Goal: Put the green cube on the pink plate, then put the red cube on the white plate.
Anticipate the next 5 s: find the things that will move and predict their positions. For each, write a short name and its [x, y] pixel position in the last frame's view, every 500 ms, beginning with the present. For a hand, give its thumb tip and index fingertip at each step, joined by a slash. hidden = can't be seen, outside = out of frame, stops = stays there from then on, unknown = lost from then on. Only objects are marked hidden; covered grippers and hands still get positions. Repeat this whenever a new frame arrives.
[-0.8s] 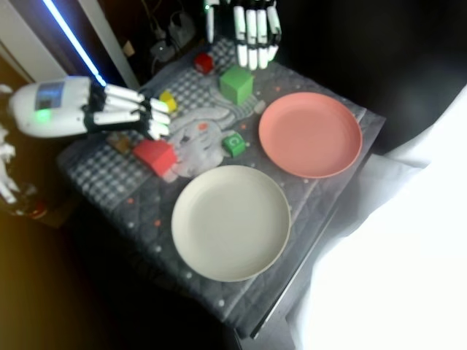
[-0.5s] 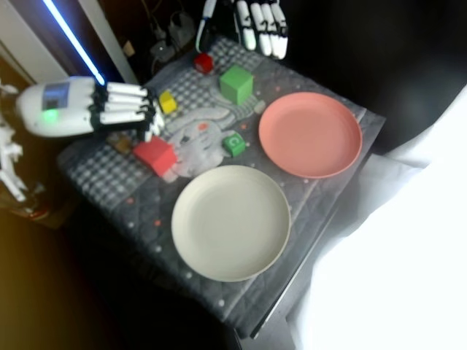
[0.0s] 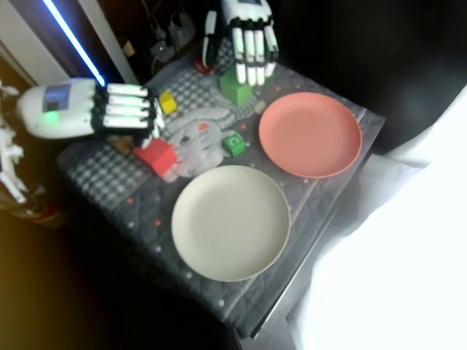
large green cube: [236, 85] [236, 85] [243, 77] [249, 70] [282, 71] [301, 106] [291, 121] [290, 124] stops
left robot hand: [139, 122]/[161, 119] [139, 122]/[162, 119] [139, 122]/[162, 119] [139, 122]/[162, 119] [143, 123]/[167, 120] [142, 124]/[165, 122] [143, 124]/[166, 122] [144, 128]/[168, 125] [148, 134]/[176, 135] [150, 142]/[181, 146] [149, 146]/[179, 146]
right robot hand: [205, 66]/[242, 82] [211, 74]/[246, 95] [221, 68]/[251, 86] [231, 63]/[256, 77] [262, 68]/[296, 76] [281, 104]/[314, 120] [272, 113]/[321, 132] [254, 90]/[327, 101] [242, 66]/[322, 59] [235, 58]/[311, 38] [235, 57]/[307, 37]

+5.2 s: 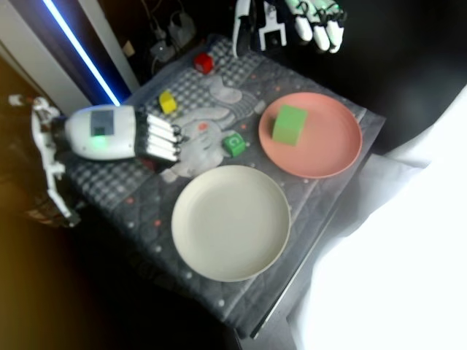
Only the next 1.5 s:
large red cube: [156, 152] [166, 142] [198, 174] [216, 195]
left robot hand: [149, 147]/[177, 144] [155, 138]/[188, 133] [187, 167]/[222, 162] [206, 186]/[243, 178]
right robot hand: [236, 57]/[307, 39] [240, 55]/[312, 39] [237, 51]/[307, 28] [235, 49]/[304, 24]

